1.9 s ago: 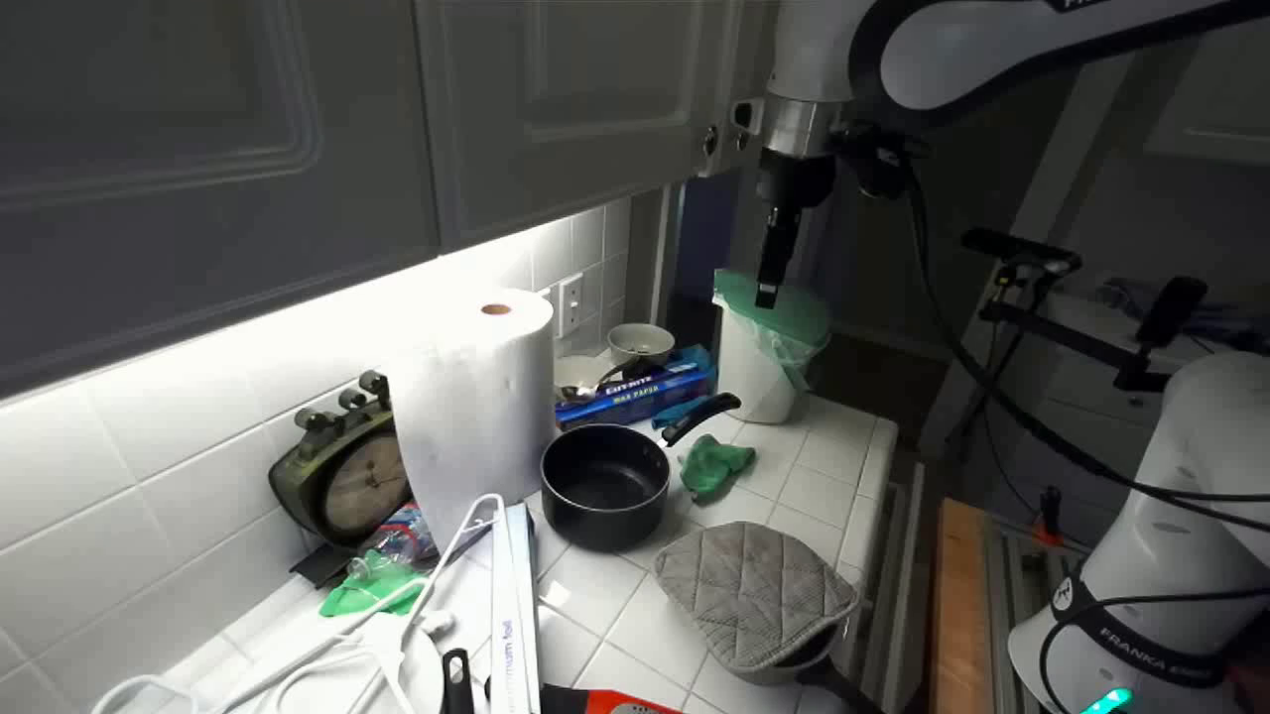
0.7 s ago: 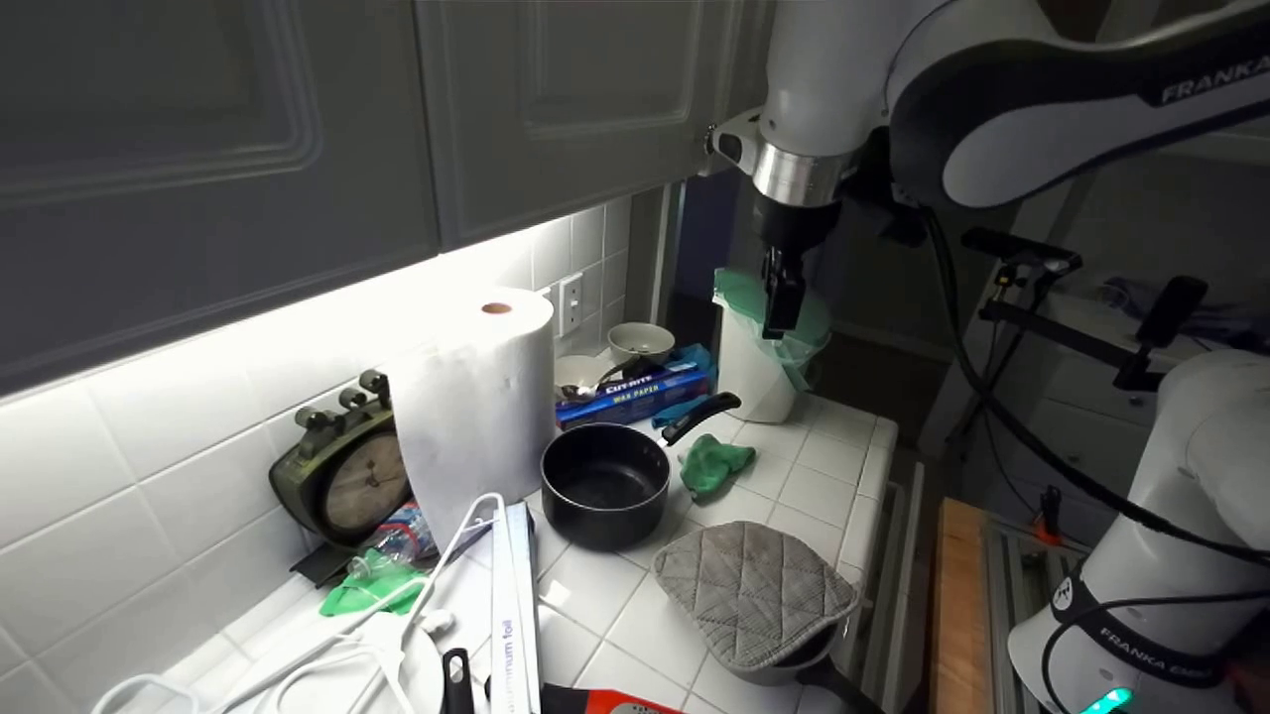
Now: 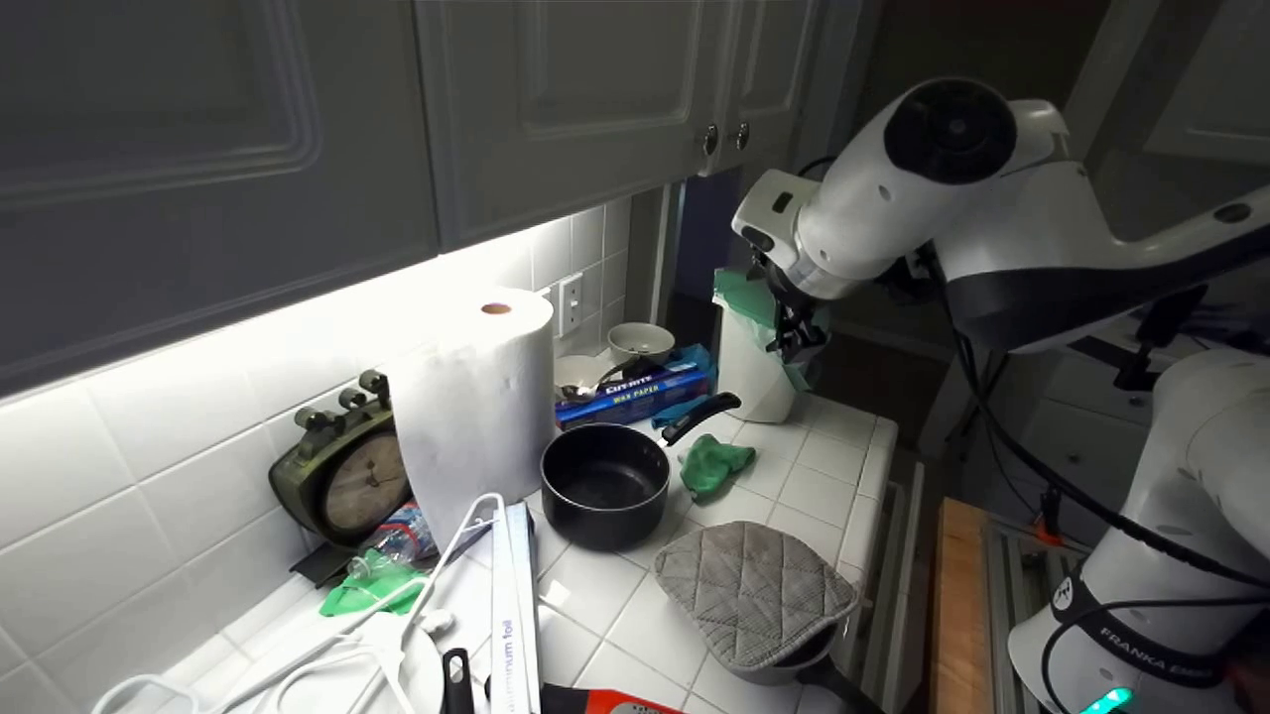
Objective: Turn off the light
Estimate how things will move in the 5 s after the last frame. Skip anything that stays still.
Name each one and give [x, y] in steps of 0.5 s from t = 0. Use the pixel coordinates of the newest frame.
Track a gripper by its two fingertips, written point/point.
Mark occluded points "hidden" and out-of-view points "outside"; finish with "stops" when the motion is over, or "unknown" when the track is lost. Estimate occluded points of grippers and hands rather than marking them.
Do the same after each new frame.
gripper: [754, 276]/[770, 341] [738, 264]/[761, 323] [737, 252]/[758, 312] [741, 263]/[760, 321] [729, 269]/[744, 324] [704, 281]/[715, 333] [650, 279]/[662, 330] [626, 275]/[638, 325] stops

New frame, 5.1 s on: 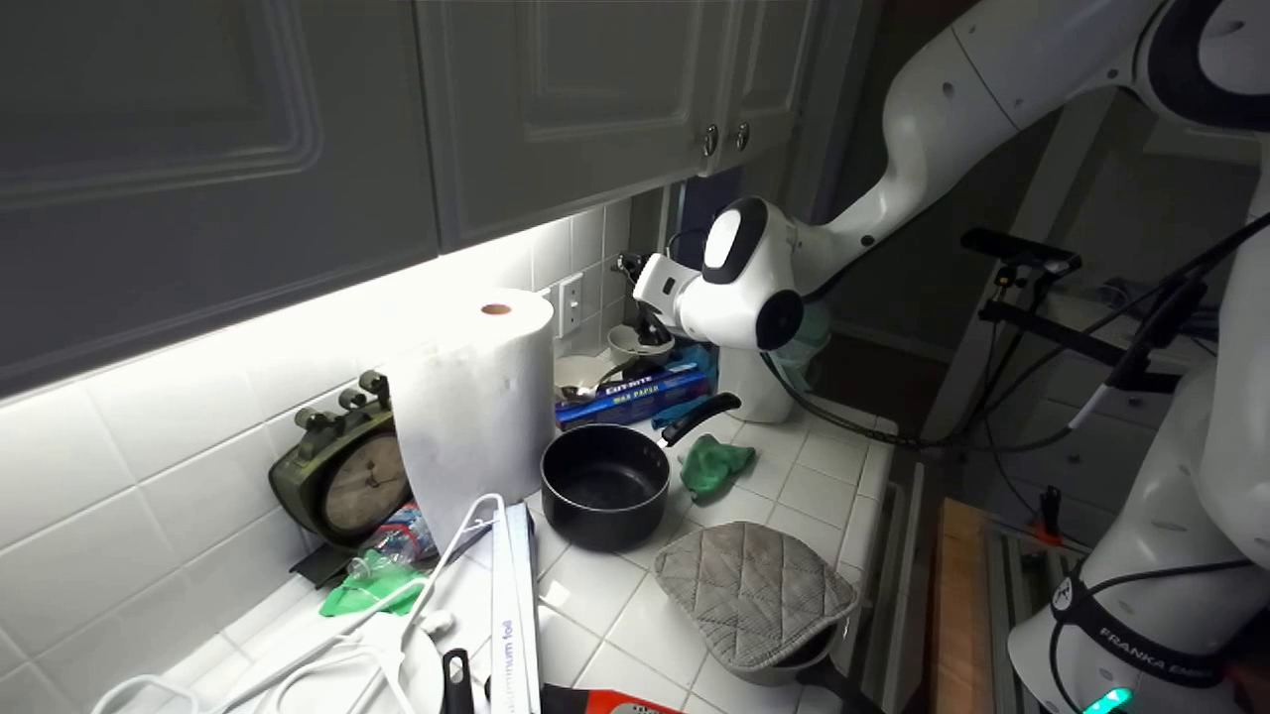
gripper: [615, 268]/[626, 318] [603, 268]/[613, 316] [591, 271]/[599, 317] [591, 277]/[599, 321] [584, 286]/[591, 329] [578, 293]/[585, 335] [577, 292]/[582, 330] [574, 302]/[577, 318] [570, 313]/[573, 330] [563, 301]/[570, 341] [596, 279]/[601, 325]

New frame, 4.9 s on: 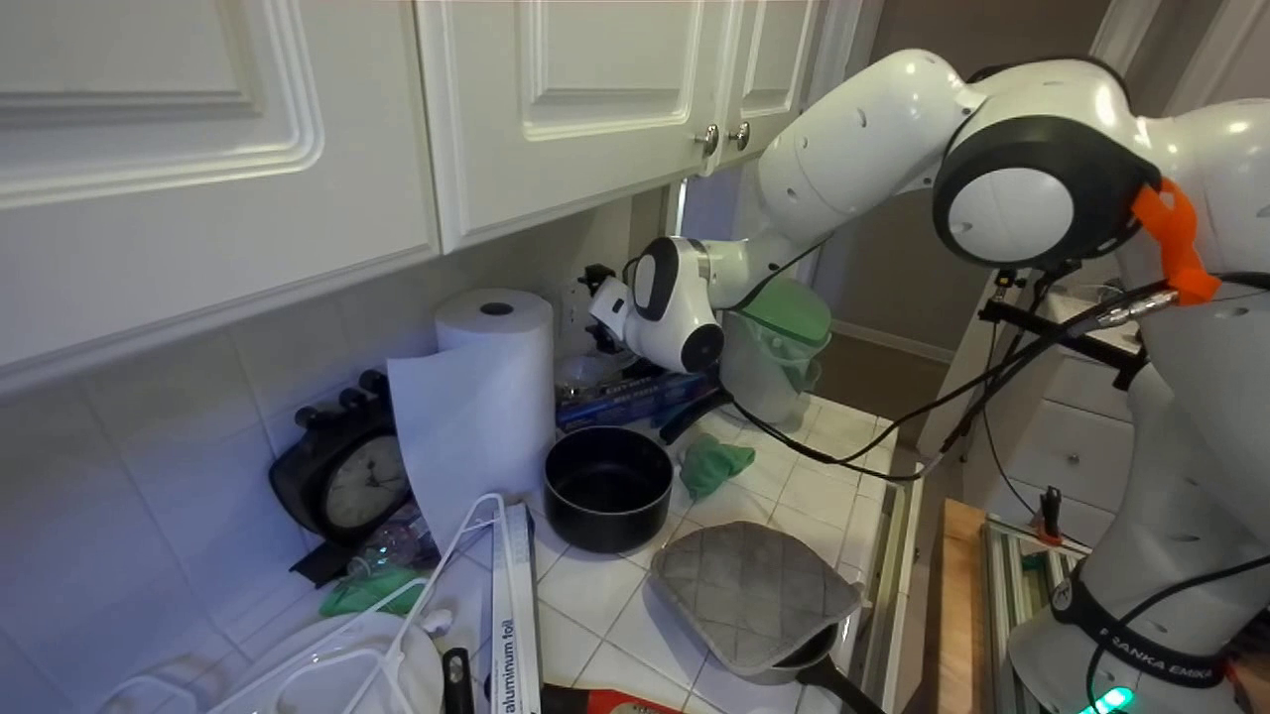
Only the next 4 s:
gripper: [583, 280]/[589, 325] [621, 281]/[624, 328] [662, 290]/[662, 340] [702, 263]/[703, 317] [720, 288]/[728, 341] [742, 342]/[750, 391] [765, 298]/[762, 339] [769, 288]/[764, 328] [769, 288]/[764, 328]

